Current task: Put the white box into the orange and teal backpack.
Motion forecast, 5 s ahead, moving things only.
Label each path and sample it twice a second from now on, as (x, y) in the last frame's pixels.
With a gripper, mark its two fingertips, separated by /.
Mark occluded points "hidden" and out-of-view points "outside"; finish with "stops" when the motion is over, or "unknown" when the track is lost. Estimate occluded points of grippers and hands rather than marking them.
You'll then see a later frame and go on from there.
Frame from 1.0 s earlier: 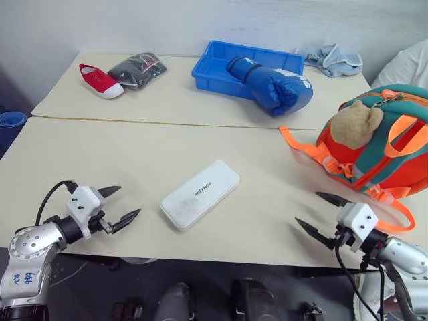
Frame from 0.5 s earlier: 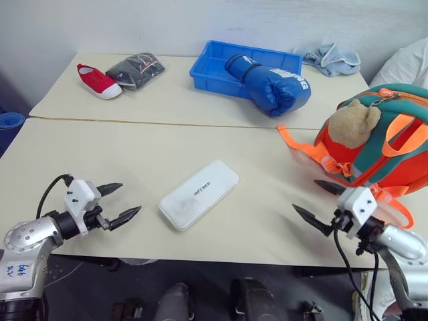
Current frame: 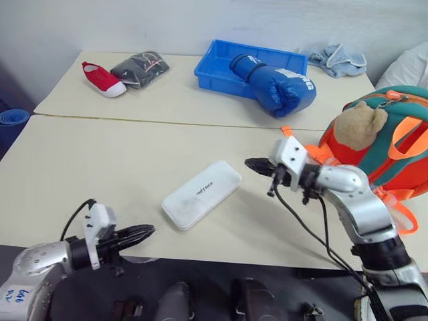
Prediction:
white box: (199, 195) (199, 195) (204, 194) (221, 201) (232, 208) (235, 208) (233, 208) (228, 205) (234, 194) (229, 177) (201, 168)
orange and teal backpack: (384, 142) (384, 142) (384, 142) (384, 142) (384, 142) (384, 142) (384, 142) (384, 142) (384, 142) (384, 142) (357, 142)
tan teddy bear zipper charm: (357, 125) (357, 125) (357, 125) (357, 125) (357, 125) (357, 125) (357, 125) (357, 125) (357, 125) (357, 125) (315, 125)
left gripper: (154, 227)/(155, 229) (162, 222)/(163, 224) (166, 209)/(167, 212) (178, 200)/(179, 203) (187, 196)/(190, 196) (183, 195)/(193, 189) (194, 198)/(205, 190) (210, 203)/(218, 196) (214, 195)/(219, 191) (207, 178)/(210, 181) (182, 169)/(186, 172)
right gripper: (245, 160)/(244, 163) (236, 162)/(235, 165) (239, 168)/(238, 171) (262, 194)/(261, 197) (280, 216)/(280, 218) (291, 217)/(290, 219) (284, 212)/(283, 214) (274, 206)/(273, 209) (310, 203)/(304, 209) (395, 187)/(386, 195) (333, 172)/(324, 179)

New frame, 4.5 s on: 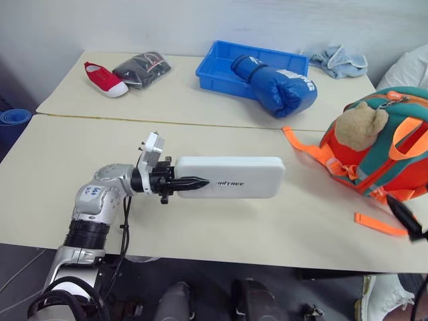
white box: (229, 177) (201, 168) (173, 159) (180, 150) (209, 146) (231, 147) hidden hidden hidden hidden hidden
orange and teal backpack: (384, 142) (357, 142) (330, 142) (312, 158) (313, 163) (314, 163) (310, 160) (306, 157) (306, 157) (304, 160) (302, 164)
tan teddy bear zipper charm: (357, 125) (315, 125) (272, 124) (255, 152) (268, 168) (264, 165) (251, 151) (237, 136) (240, 132) (217, 142) (208, 174)
left gripper: (207, 178)/(210, 181) (182, 169)/(186, 172) (157, 160)/(162, 162) (163, 151)/(167, 156) (188, 147)/(191, 155) (210, 142)/(212, 158) (221, 136)/(220, 162) (232, 130)/(227, 167) (234, 129)/(235, 147) (213, 140)/(215, 148) (195, 177)/(197, 189)
right gripper: (395, 187)/(386, 195) (333, 172)/(324, 179) (271, 157)/(263, 163) (263, 183)/(257, 190) (278, 188)/(273, 194) (281, 188)/(277, 194) (279, 184)/(274, 189) (276, 179)/(272, 185) (275, 179)/(270, 184) (278, 179)/(273, 185) (294, 184)/(286, 194)

